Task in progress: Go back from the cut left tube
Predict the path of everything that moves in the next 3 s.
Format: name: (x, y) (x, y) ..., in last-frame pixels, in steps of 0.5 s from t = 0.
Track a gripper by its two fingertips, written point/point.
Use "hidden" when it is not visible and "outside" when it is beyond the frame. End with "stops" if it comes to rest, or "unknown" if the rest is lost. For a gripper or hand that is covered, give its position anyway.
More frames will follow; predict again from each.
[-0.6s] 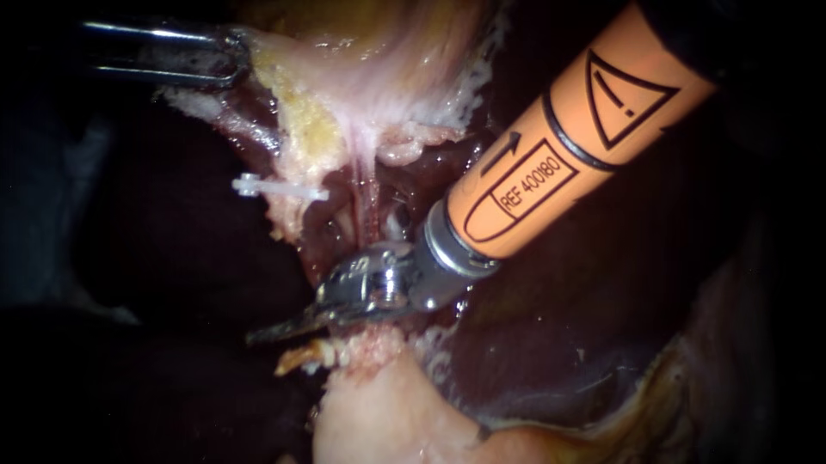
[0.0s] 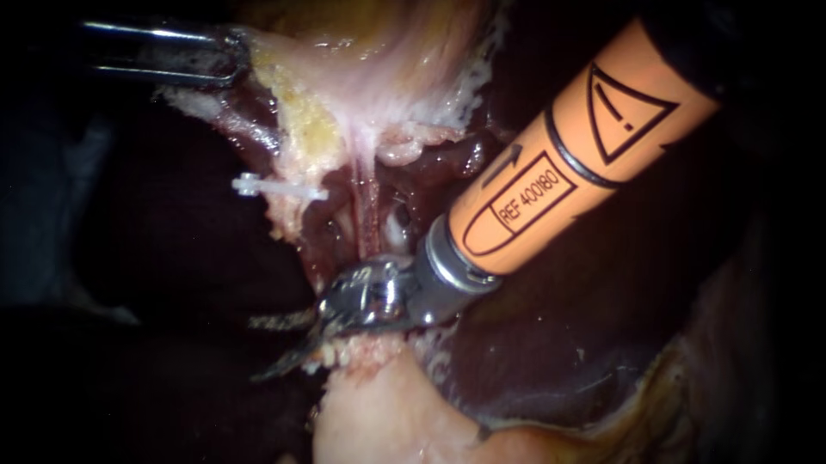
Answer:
yellow-pink gallbladder: (346, 80) (346, 80) (347, 80) (351, 82) (356, 84) (367, 89) (378, 94)
left gripper: (249, 45)/(245, 72) (248, 46)/(245, 73) (249, 47)/(245, 74) (256, 50)/(252, 77) (262, 52)/(258, 80) (281, 65)/(277, 94) (303, 82)/(299, 112)
right gripper: (249, 321)/(252, 379) (289, 318)/(290, 384) (334, 309)/(336, 381) (405, 275)/(408, 349) (476, 241)/(481, 316) (519, 220)/(524, 296) (519, 220)/(524, 296)

